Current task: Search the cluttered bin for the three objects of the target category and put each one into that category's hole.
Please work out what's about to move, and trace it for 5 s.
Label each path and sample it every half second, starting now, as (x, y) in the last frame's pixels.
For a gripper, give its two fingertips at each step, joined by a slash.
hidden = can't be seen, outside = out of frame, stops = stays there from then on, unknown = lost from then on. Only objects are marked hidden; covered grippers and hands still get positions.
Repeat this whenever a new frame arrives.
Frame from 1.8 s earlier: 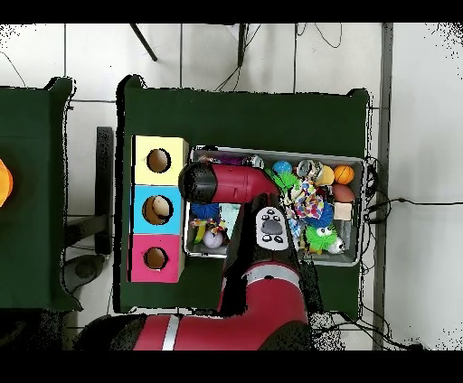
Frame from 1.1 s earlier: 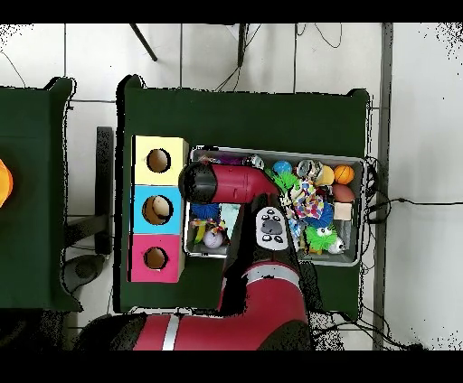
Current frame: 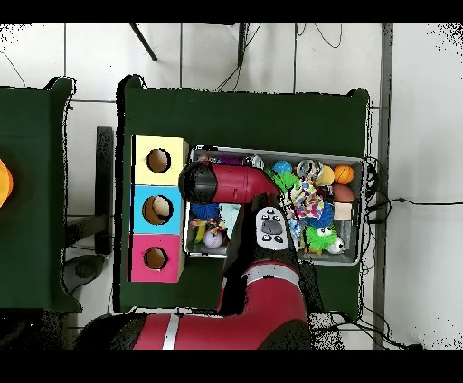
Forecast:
gripper: (203, 172)/(217, 171) (203, 172)/(217, 171) (203, 172)/(217, 171) (205, 172)/(214, 171) (207, 171)/(211, 171) (208, 171)/(210, 171) (208, 171)/(209, 171) (205, 173)/(205, 173) (196, 174)/(196, 174) (194, 174)/(194, 174) (205, 186)/(205, 186)

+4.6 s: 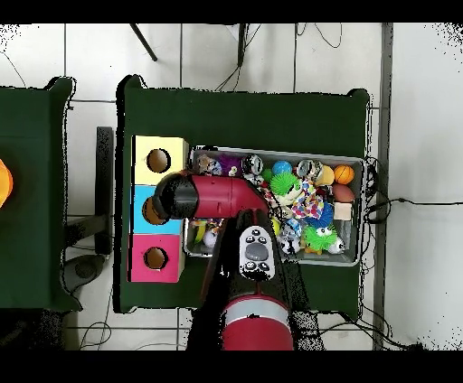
gripper: (197, 179)/(197, 179) (207, 189)/(207, 189) (203, 193)/(216, 192) (203, 192)/(216, 191) (202, 191)/(215, 189) (202, 188)/(215, 187) (201, 188)/(214, 187) (200, 186)/(213, 184) (193, 170)/(207, 169) (188, 156)/(204, 154) (207, 156)/(221, 156)

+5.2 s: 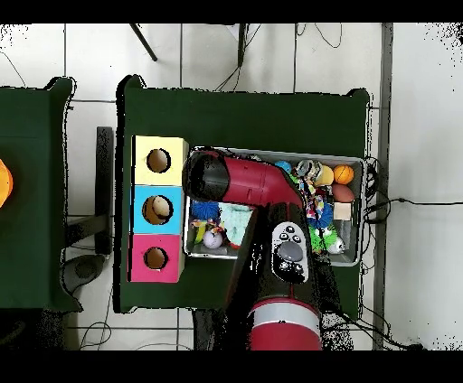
gripper: (214, 159)/(229, 158) (213, 163)/(228, 162) (208, 164)/(222, 163) (220, 159)/(235, 159) (268, 149)/(284, 152) (313, 159)/(329, 163) (314, 166)/(329, 169) (306, 168)/(320, 169) (312, 171)/(326, 173) (313, 176)/(327, 178) (319, 172)/(333, 174)

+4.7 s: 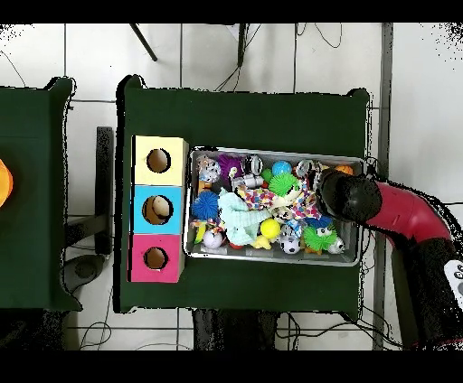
polka-dot cloth: (282, 199) (282, 199) (282, 199) (282, 199) (282, 199) (282, 199) (282, 199) (281, 199) (279, 199) (271, 199) (271, 199)
green spiky ball: (285, 184) (285, 184) (285, 184) (285, 184) (284, 184) (283, 184) (283, 184) (282, 184) (282, 184) (274, 184) (274, 185)
gripper: (314, 175)/(328, 177) (325, 173)/(338, 174) (335, 177)/(348, 179) (339, 181)/(353, 183) (337, 184)/(350, 186) (333, 182)/(346, 184) (332, 182)/(345, 184) (332, 183)/(345, 185) (315, 186)/(328, 187) (285, 190)/(298, 189) (288, 193)/(301, 192)

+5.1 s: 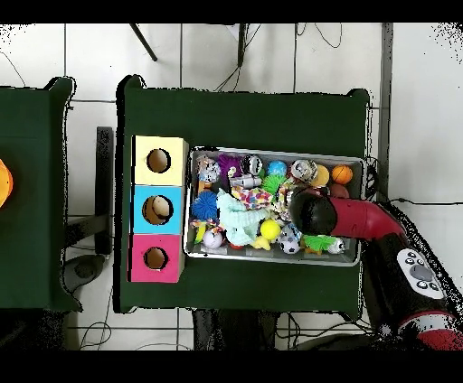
polka-dot cloth: (271, 199) (273, 199) (273, 199) (273, 198) (275, 198) (276, 198) (277, 198) (277, 198) (279, 197) stops
gripper: (290, 192)/(303, 192) (297, 191)/(310, 191) (293, 184)/(306, 184) (292, 181)/(305, 181) (289, 171)/(304, 170) (284, 169)/(298, 169) (281, 172)/(295, 172) (284, 169)/(298, 169) (290, 158)/(304, 159) (280, 149)/(293, 149) (271, 148)/(284, 148)

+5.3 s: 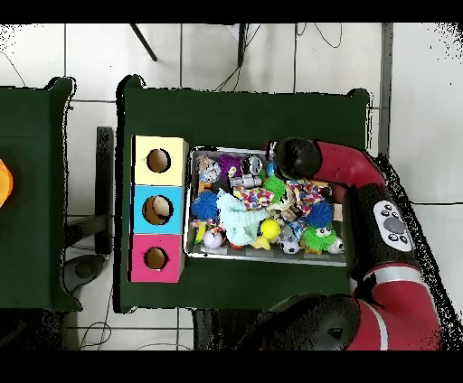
shiny metal fitting: hidden hidden hidden hidden hidden hidden (310, 169) (321, 172) (317, 171) (308, 168) (308, 168)
gripper: (272, 148)/(285, 148) (281, 144)/(296, 144) (286, 143)/(301, 143) (276, 158)/(291, 157) (272, 170)/(285, 170) (272, 178)/(285, 178) (293, 179)/(306, 180) (334, 185)/(347, 188) (336, 183)/(349, 185) (310, 183)/(325, 183) (312, 185)/(327, 185)

